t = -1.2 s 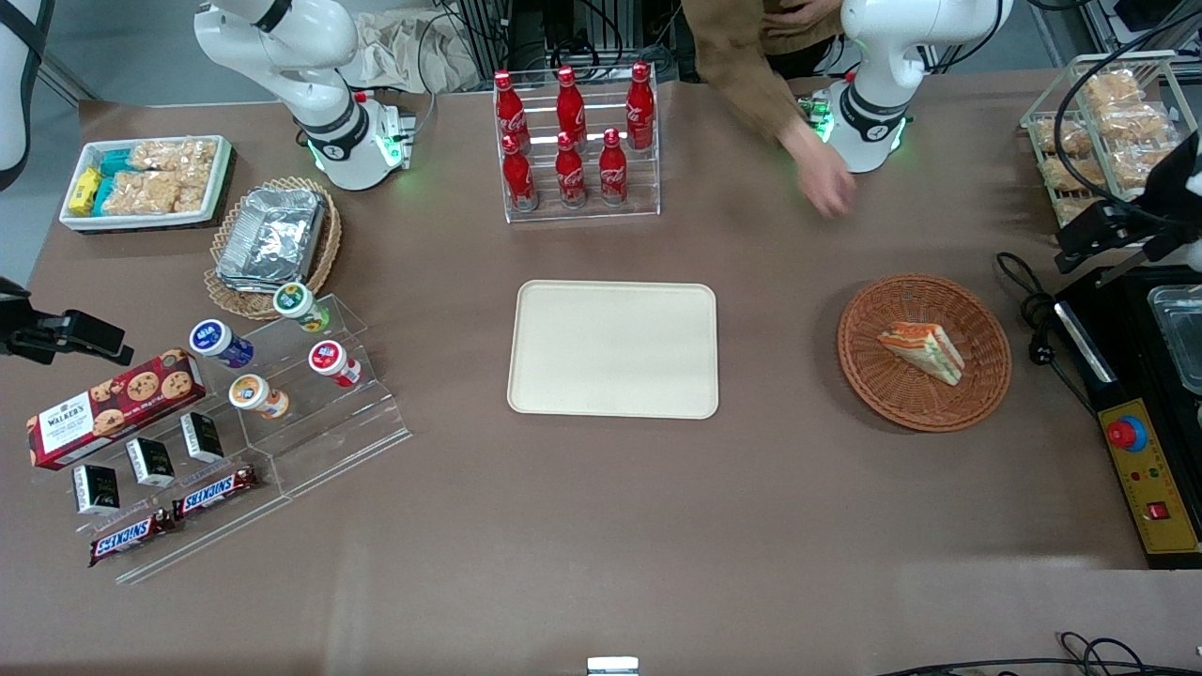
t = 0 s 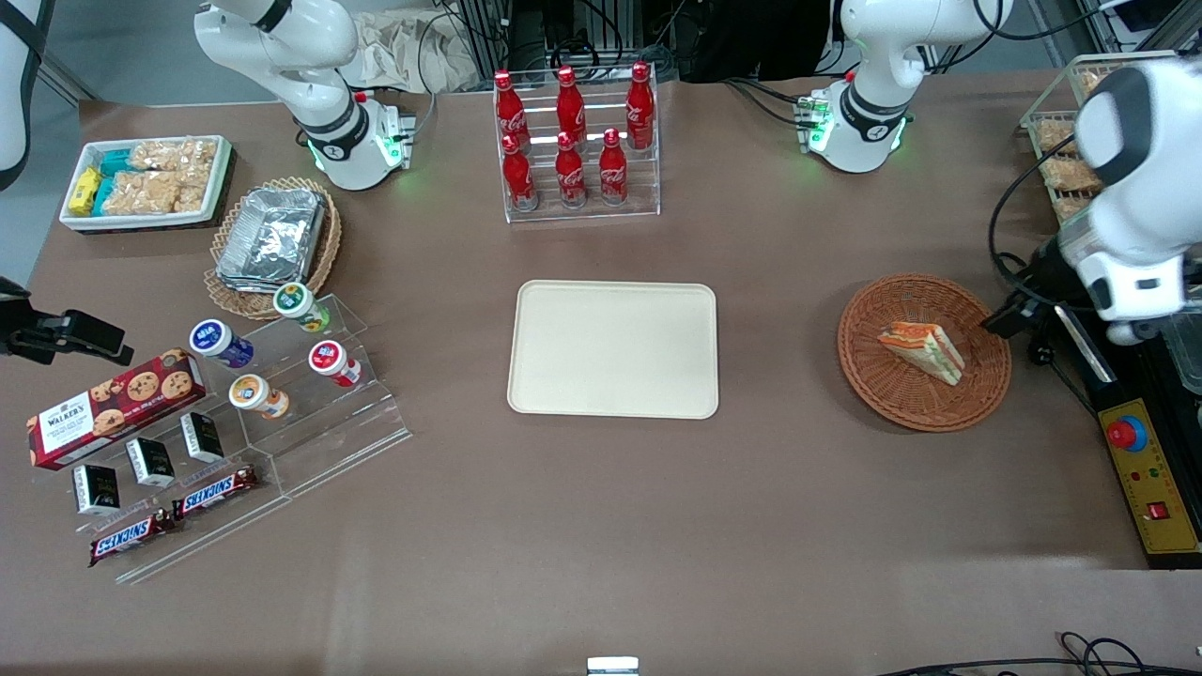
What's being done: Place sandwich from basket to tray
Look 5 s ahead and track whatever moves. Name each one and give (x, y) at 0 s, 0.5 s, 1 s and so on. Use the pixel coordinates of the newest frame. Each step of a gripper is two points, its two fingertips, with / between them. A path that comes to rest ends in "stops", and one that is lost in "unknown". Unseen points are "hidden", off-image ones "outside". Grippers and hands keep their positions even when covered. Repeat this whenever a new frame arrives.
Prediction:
wrapped triangular sandwich: (924, 349) (924, 349) (924, 349) (922, 351) (945, 331) (987, 265) (843, 287) (717, 320) (699, 345) (689, 349) (689, 349)
gripper: (988, 329)/(1019, 283) (947, 350)/(963, 306) (929, 366)/(940, 324) (927, 358)/(932, 341) (945, 341)/(948, 331) (997, 256)/(1007, 247) (827, 231)/(842, 228) (700, 291)/(711, 291) (693, 327)/(704, 327) (671, 333)/(688, 333) (664, 349)/(717, 336)

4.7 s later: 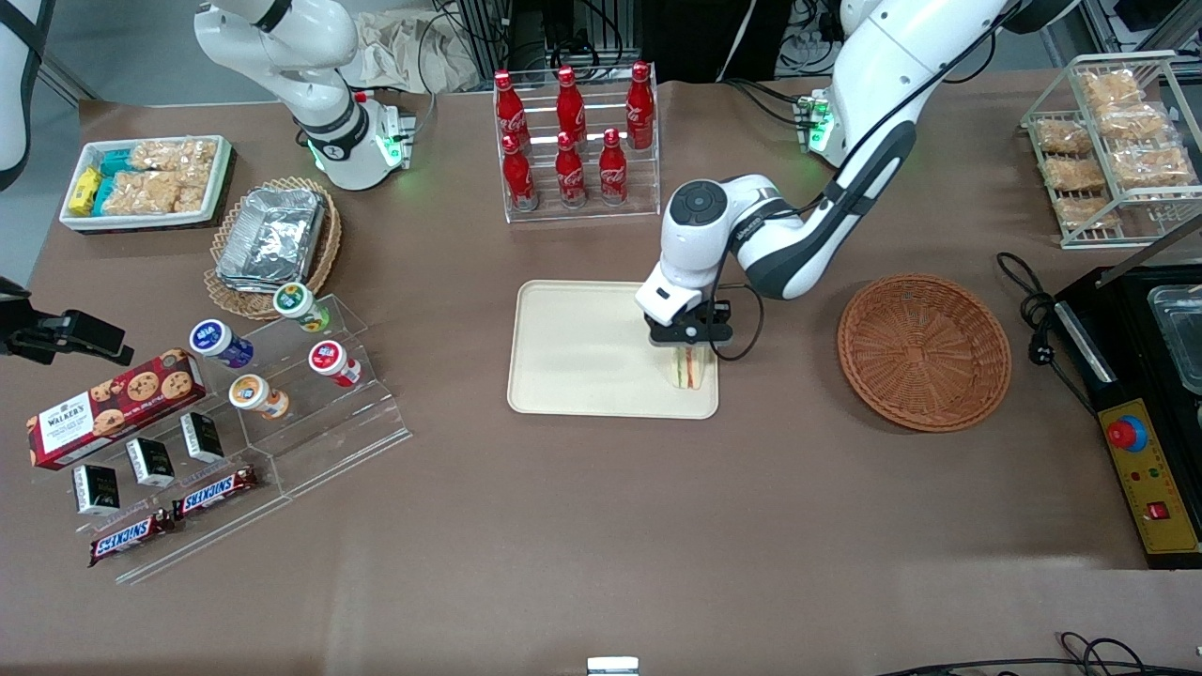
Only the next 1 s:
gripper: (668, 338)/(697, 337) (677, 336)/(734, 317) (842, 264)/(910, 238)

